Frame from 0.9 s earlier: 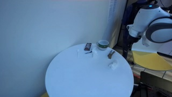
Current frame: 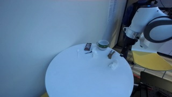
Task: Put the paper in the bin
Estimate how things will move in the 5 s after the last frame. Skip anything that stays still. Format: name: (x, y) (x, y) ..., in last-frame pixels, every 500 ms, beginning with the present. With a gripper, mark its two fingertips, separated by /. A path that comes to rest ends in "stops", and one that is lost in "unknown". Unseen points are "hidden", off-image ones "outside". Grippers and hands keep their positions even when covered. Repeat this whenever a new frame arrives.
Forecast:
crumpled white paper: (114, 65) (114, 65) (114, 65) (115, 64) (115, 63) (114, 53) (114, 43) (117, 35) hidden hidden hidden
gripper: (125, 50)/(121, 56) (117, 57)/(114, 64) (114, 58)/(111, 64) (113, 60)/(112, 63) (113, 61)/(113, 62) (108, 52)/(108, 52) (114, 34)/(114, 35) (117, 27)/(117, 27) (114, 33)/(114, 33) (110, 37)/(110, 37) (111, 37)/(108, 37)

